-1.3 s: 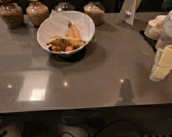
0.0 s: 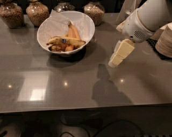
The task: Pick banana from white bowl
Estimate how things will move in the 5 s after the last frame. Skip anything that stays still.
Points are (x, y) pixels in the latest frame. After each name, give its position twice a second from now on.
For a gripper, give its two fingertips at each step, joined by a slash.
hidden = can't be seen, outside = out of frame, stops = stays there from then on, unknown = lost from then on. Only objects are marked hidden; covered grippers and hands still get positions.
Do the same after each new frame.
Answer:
robot gripper: (111, 66)/(117, 29) (104, 61)/(111, 25) (97, 57)/(104, 21) (88, 52)/(95, 18) (75, 44)/(81, 18) (69, 44)/(74, 21) (66, 44)/(70, 24) (64, 45)/(69, 26) (64, 46)/(68, 29) (65, 47)/(67, 33) (65, 47)/(67, 36)

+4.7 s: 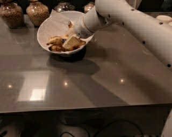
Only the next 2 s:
yellow banana with blue sticker: (66, 41) (66, 41) (66, 39) (65, 36) (64, 33)
robot gripper: (65, 47)/(67, 34) (66, 46)/(67, 36) (66, 44)/(66, 35) (66, 41)/(66, 32) (66, 38)/(66, 29)

